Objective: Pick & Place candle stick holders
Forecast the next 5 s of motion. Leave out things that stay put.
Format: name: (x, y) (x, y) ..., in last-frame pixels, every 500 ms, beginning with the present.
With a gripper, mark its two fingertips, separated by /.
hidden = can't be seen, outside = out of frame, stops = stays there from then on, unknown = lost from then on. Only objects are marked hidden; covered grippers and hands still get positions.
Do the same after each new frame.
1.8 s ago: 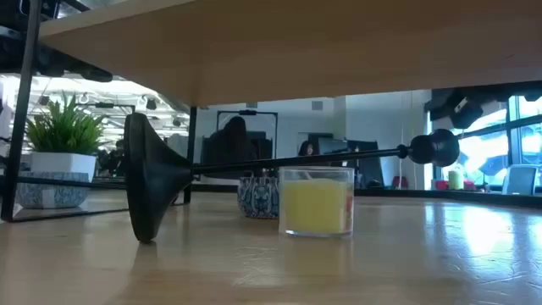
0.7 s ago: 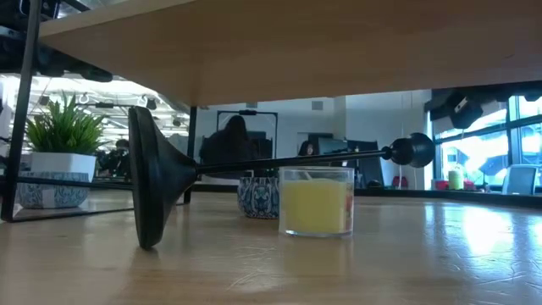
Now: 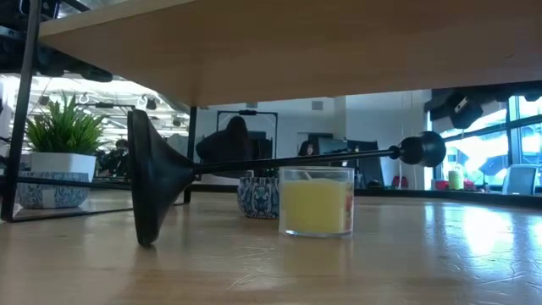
robot's left gripper: (112, 45)/(112, 45) (112, 45)/(112, 45) (112, 45)/(112, 45) (112, 45)/(112, 45) (129, 55)/(128, 55) (127, 12)/(126, 11) (137, 25)/(136, 25) outside outside outside (135, 2)/(134, 1)
robot's right gripper: (434, 70)/(434, 70) (434, 70)/(434, 70) (434, 70)/(434, 70) (434, 70)/(434, 70) (434, 70)/(434, 70) (434, 70)/(434, 70) (434, 70)/(434, 70) (434, 70)/(434, 70) (434, 70)/(434, 70) (433, 69)/(433, 69) outside

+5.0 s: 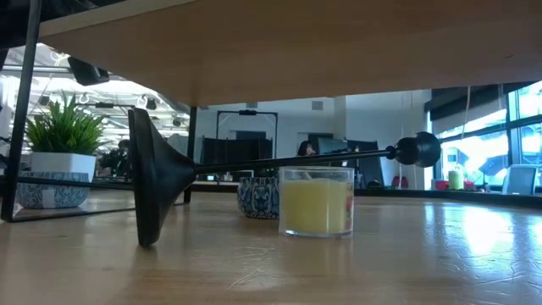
wooden shelf with black metal frame: (305, 61) (305, 61) (305, 61) (305, 61) (305, 61) (305, 61) (305, 61) (304, 61) (302, 61) (295, 61) (288, 62)
robot's left gripper: (135, 2)/(134, 1) (136, 10)/(136, 9) (137, 13)/(137, 12) (137, 16)/(136, 16) (136, 19)/(136, 18) (136, 21)/(136, 20) (135, 23)/(135, 22) (135, 24)/(135, 23) (135, 24)/(135, 23) (135, 25)/(135, 25) (112, 1)/(112, 0)
robot's right gripper: outside outside outside outside outside outside outside outside outside (539, 26)/outside (501, 45)/(517, 48)

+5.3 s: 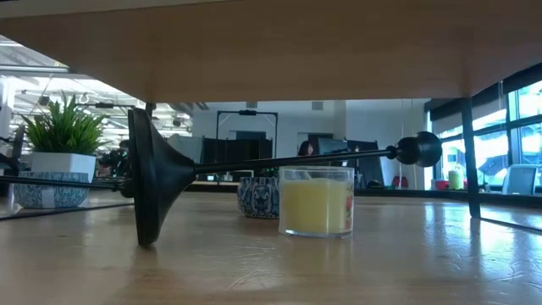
wooden shelf with black metal frame: (286, 63) (286, 63) (286, 63) (286, 64) (286, 64) (287, 65) (287, 66) (288, 69) (291, 81) (293, 92) (290, 97)
robot's left gripper: outside outside (93, 44)/(100, 24) (116, 45)/(124, 24) (108, 47)/(115, 28) (110, 49)/(118, 31) (109, 68)/(116, 55) (120, 61)/(125, 54) (133, 70)/(139, 64) (143, 83)/(149, 78) (150, 95)/(157, 91)
robot's right gripper: (502, 44)/(519, 47) (504, 44)/(520, 47) (504, 46)/(521, 49) (500, 49)/(516, 51) (499, 50)/(515, 52) (500, 50)/(516, 53) (500, 50)/(516, 53) (466, 67)/(479, 69) (442, 84)/(453, 85) (418, 96)/(427, 97) (404, 105)/(412, 105)

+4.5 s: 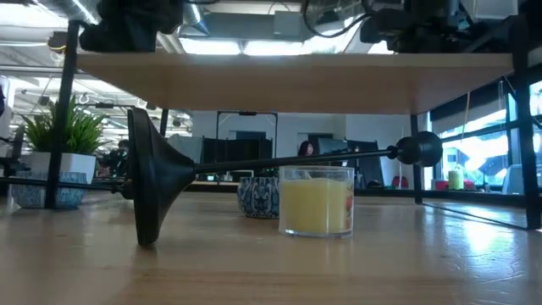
wooden shelf with black metal frame: (293, 92) (290, 97) (288, 103) (288, 103) (287, 104) (287, 104) (287, 104) (287, 104) (287, 104) (289, 105) (292, 106)
robot's left gripper: (143, 83)/(149, 78) (150, 95)/(157, 91) (152, 97)/(158, 93) (150, 93)/(160, 87) (146, 92)/(163, 82) (127, 65)/(142, 49) outside outside outside (71, 41)/(67, 36) (125, 77)/(125, 77)
robot's right gripper: (418, 96)/(427, 97) (404, 105)/(412, 105) (397, 106)/(405, 106) (390, 104)/(406, 105) (387, 103)/(418, 105) (386, 71)/(416, 76) outside outside outside outside (420, 36)/(420, 37)

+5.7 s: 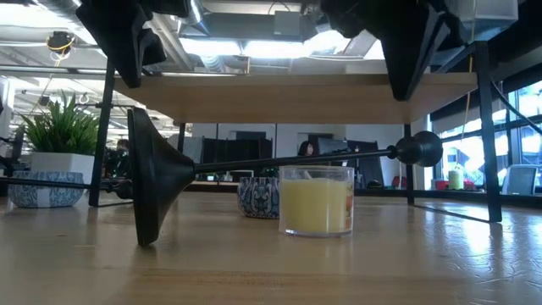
robot's left gripper: (136, 89)/(136, 89) (140, 91)/(140, 91) (150, 100)/(150, 100) (141, 91)/(141, 91) outside outside outside outside outside outside (271, 76)/(260, 65)
robot's right gripper: (401, 99)/(402, 99) (416, 102)/(416, 102) (411, 102)/(411, 102) (424, 99)/(424, 99) outside outside outside outside outside stops

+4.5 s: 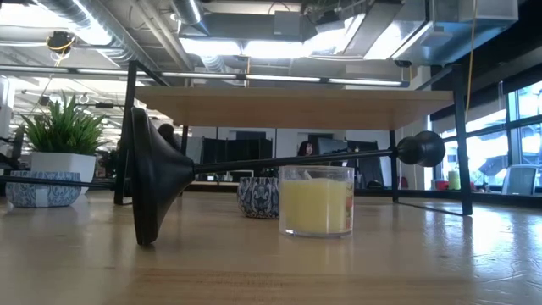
blue patterned ceramic pot: (264, 197) (264, 197) (264, 197) (264, 197) (264, 197) (263, 197) (263, 197) (262, 197) (271, 152) (270, 65) (263, 8)
robot's left gripper: outside (271, 76)/(260, 65) (278, 126)/(267, 126) (276, 154)/(267, 155) (270, 171)/(262, 174) (269, 173)/(262, 177) (267, 177)/(261, 180) (264, 192)/(259, 196) (260, 160)/(260, 160) outside outside

